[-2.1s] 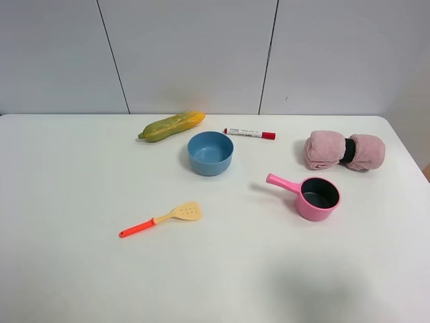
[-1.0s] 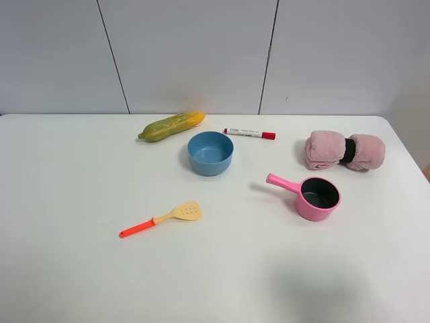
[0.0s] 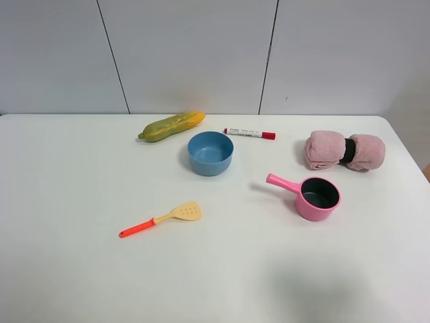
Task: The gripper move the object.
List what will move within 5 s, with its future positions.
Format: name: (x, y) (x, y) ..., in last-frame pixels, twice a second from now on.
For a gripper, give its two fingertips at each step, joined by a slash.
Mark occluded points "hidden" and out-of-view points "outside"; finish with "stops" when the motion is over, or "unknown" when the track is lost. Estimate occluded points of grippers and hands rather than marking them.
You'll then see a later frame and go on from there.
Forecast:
black robot gripper: outside outside outside (122, 145)/(112, 130) (161, 193)/(145, 180) (177, 215)/(158, 202) (180, 219)/(161, 205) (178, 224)/(159, 209) (175, 232)/(157, 214) stops

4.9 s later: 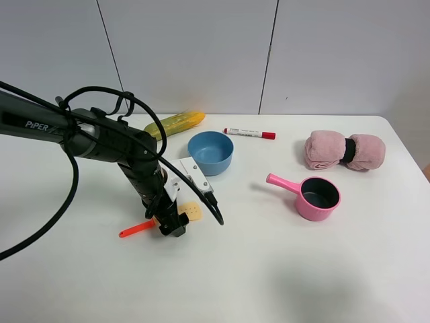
yellow spatula with orange handle: (161, 219) (162, 219) (166, 187) (185, 130) (252, 84) (286, 96) (282, 119) (275, 141) (269, 151) (265, 156) (263, 160)
black robot gripper: (175, 235)/(158, 216) (170, 225)/(163, 216) (170, 188)/(167, 183) (188, 130)/(183, 125) (254, 83)/(249, 79) (288, 96)/(283, 93) (284, 117)/(279, 115) (278, 140)/(272, 138) (272, 151)/(267, 148) (278, 153)/(268, 147) (291, 151)/(273, 140)

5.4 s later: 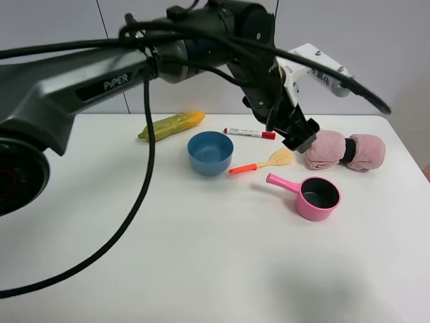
black robot gripper: (302, 150)/(277, 135) (244, 85)/(225, 71) outside outside outside outside outside outside outside outside outside

